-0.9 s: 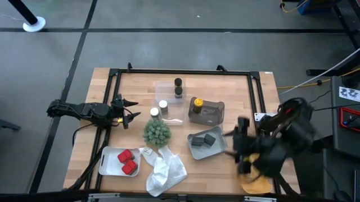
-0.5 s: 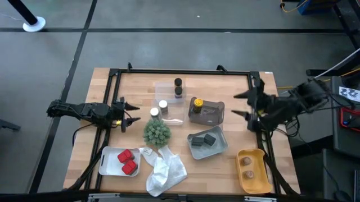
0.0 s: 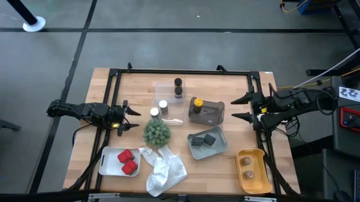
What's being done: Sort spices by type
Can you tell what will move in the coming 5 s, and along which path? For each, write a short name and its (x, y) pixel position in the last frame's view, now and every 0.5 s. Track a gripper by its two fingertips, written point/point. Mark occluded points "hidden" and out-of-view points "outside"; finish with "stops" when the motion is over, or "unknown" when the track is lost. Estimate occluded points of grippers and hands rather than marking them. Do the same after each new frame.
robot's right gripper: (230, 115)/(230, 104) (239, 119)/(237, 110) (230, 126)/(228, 117) (228, 128)/(226, 118) (226, 128)/(224, 119) (226, 128)/(224, 119) (226, 128)/(224, 119) (225, 122)/(225, 113) (225, 121)/(225, 111) (225, 107)/(228, 99) (225, 107)/(228, 99)

